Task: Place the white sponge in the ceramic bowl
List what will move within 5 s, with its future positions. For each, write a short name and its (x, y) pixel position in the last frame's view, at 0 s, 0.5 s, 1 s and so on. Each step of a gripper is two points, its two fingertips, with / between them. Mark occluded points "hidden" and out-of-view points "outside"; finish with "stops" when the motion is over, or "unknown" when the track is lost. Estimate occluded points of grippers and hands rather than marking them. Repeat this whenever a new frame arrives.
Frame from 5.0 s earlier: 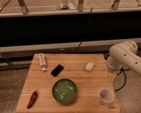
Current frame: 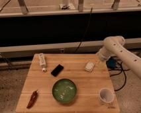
robot's right gripper: (98, 70)/(95, 57) (97, 71)/(94, 59) (96, 72)/(93, 60) (94, 73)/(91, 61) (94, 73)/(90, 62) (93, 74)/(90, 63) (93, 74)/(89, 63) (93, 74)/(89, 63) (93, 74)/(88, 64) stops

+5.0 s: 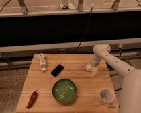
robot's right gripper: (93, 75)/(88, 64) (93, 75)/(88, 65) (93, 76)/(88, 65) (93, 76)/(88, 65) (93, 76)/(89, 65) (94, 76)/(89, 65) (94, 76)/(89, 66) (94, 76)/(89, 66) stops

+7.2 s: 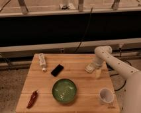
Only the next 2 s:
robot's right gripper: (96, 78)/(90, 67) (97, 78)/(90, 67) (97, 78)/(90, 67) (95, 77)/(89, 66) (91, 74)/(88, 67)

